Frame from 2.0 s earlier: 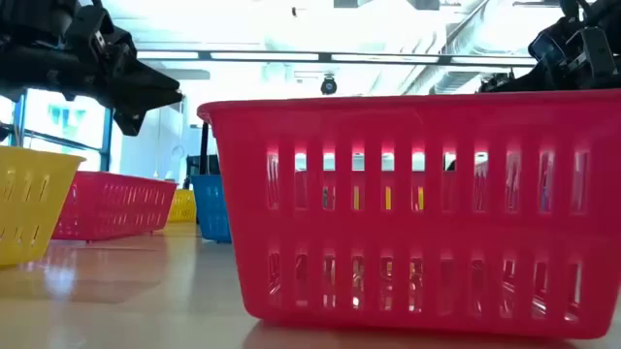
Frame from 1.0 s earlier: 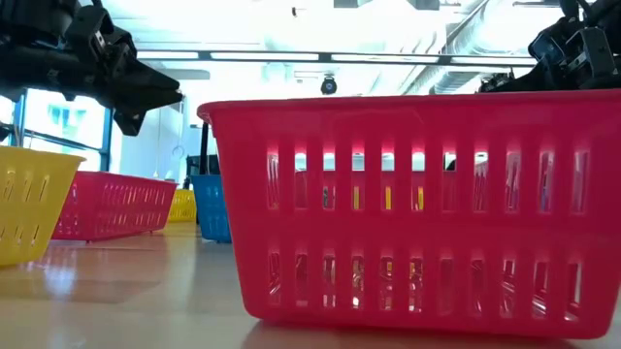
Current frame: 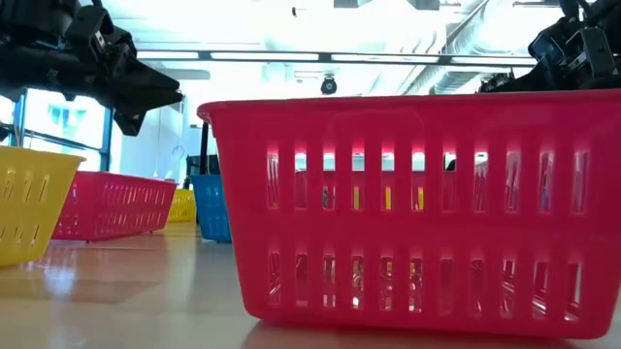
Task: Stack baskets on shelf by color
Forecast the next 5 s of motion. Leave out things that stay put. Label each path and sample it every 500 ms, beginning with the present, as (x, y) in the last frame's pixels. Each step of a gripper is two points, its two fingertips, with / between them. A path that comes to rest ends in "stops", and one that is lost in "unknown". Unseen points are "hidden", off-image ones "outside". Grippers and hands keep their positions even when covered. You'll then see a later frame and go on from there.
robot's right gripper: (480, 100)/(475, 107) (480, 100)/(475, 107) (480, 100)/(475, 107) (480, 95)/(475, 104) (478, 46)/(473, 60) (477, 13)/(473, 28) (452, 3)/(448, 20) outside/(430, 2) (418, 37)/(410, 54) (435, 101)/(417, 116) (437, 178)/(419, 183)

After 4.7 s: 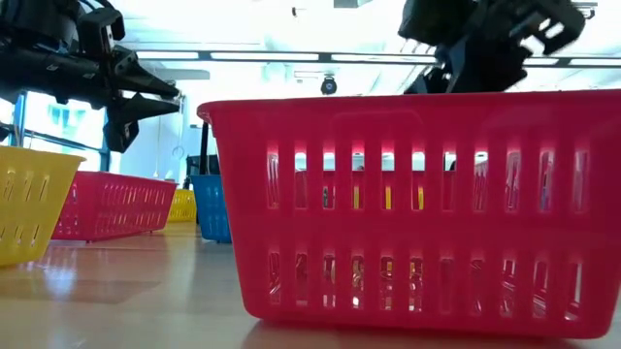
yellow plastic basket: (413, 209) (417, 204) (421, 198) (425, 192) (414, 158) (403, 123) (395, 116) (393, 150) (392, 177) (391, 186) (391, 189)
robot's right gripper: (433, 137)/(416, 146) (441, 202)/(424, 204) (440, 204)/(438, 205) (443, 152)/(443, 152) (435, 117)/(435, 117) (423, 90)/(423, 90) (402, 97)/(402, 97) (399, 135)/(399, 135) (401, 169)/(401, 169) (399, 174)/(399, 174) (401, 176)/(399, 173)

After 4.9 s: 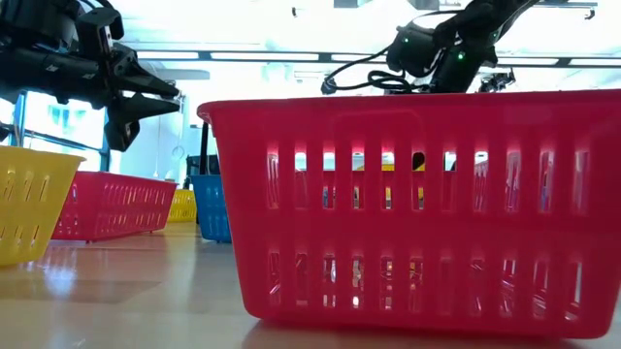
red plastic basket: (99, 206) (99, 206) (99, 206) (99, 206) (99, 206) (99, 206) (99, 206) (99, 205) (100, 205) (83, 205) (116, 169)
robot's left gripper: (181, 108)/(181, 97) (181, 109)/(180, 95) (182, 89)/(178, 70) (181, 31)/(174, 9) (170, 14)/outside (109, 44)/(95, 12) (87, 113)/(71, 94) (65, 166)/(45, 156) (68, 200)/(52, 197) (62, 200)/(61, 200) (124, 142)/(124, 142)
robot's right gripper: (401, 175)/(399, 174) (395, 160)/(393, 157) (391, 131)/(389, 129) (376, 98)/(377, 98) stops

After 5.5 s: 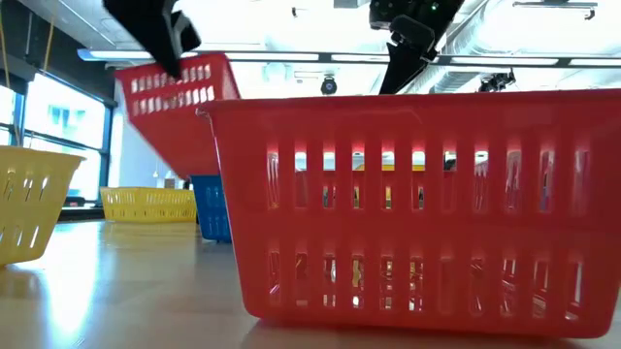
red plastic basket: (184, 114) (227, 115) (243, 141) (248, 174) (250, 185) stops
robot's left gripper: (191, 84)/(191, 84) (232, 88)/(232, 88) (245, 115)/(245, 115) (245, 153)/(245, 153) (248, 165)/(248, 165) (249, 164)/(248, 165) (249, 163)/(248, 166) (244, 163)/(245, 167) (251, 131)/(252, 133) (242, 108)/(241, 108) (236, 70)/(236, 65)
robot's right gripper: (380, 99)/(381, 100) (380, 99)/(382, 100) (379, 99)/(382, 100) (380, 99)/(383, 100) (380, 100)/(383, 100) (380, 100)/(383, 100) (380, 99)/(383, 100) (380, 99)/(383, 100) (379, 95)/(382, 96) (412, 99)/(412, 100) (479, 101)/(475, 103)

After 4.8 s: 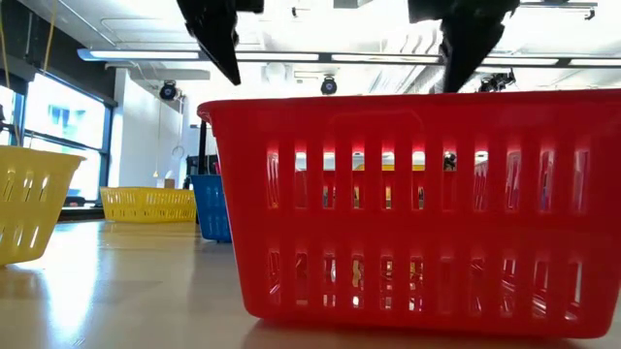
blue plastic basket: hidden hidden hidden hidden hidden hidden hidden (533, 143) (454, 123) (376, 103) (326, 105)
robot's left gripper: (238, 83)/(238, 79) (227, 89)/(227, 85) (221, 105)/(221, 101) (225, 103)/(224, 99) (224, 104)/(224, 99) (224, 104)/(225, 100) (223, 104)/(223, 100) (209, 83)/(207, 79) (188, 65)/(185, 62) stops
robot's right gripper: (447, 101)/(446, 103) (530, 96)/(522, 97) (619, 110)/(603, 112) outside outside outside outside (556, 112)/(556, 112) (416, 69)/(416, 69) (344, 76)/(344, 76) (316, 82)/(316, 82)

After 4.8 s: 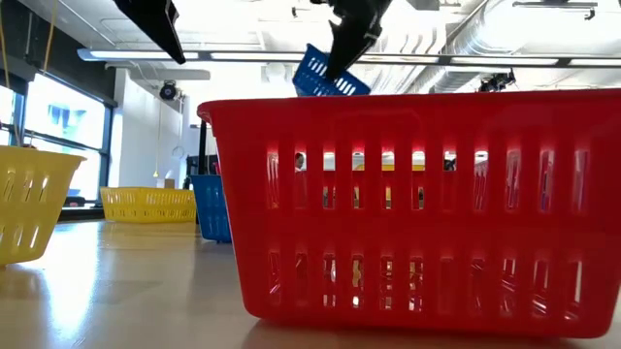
blue plastic basket: (329, 91) (322, 126) (316, 160) (314, 172) (314, 178) (314, 182) (314, 187) stops
robot's left gripper: (184, 63)/(182, 61) (185, 63)/(184, 63) (185, 66)/(185, 66) (185, 66)/(185, 65) (185, 66)/(185, 65) (185, 66)/(185, 65) (185, 66)/(185, 65) (178, 69)/(178, 68) (145, 93)/(143, 91) (126, 79)/(114, 65) (98, 49)/(69, 25)
robot's right gripper: (327, 81)/(327, 81) (313, 106)/(313, 106) (320, 143)/(320, 143) (327, 160)/(327, 160) (322, 161)/(322, 161) (321, 173)/(321, 173) (315, 171)/(316, 169) (320, 162)/(321, 161) (314, 134)/(317, 135) (299, 88)/(304, 92) (297, 56)/(304, 62)

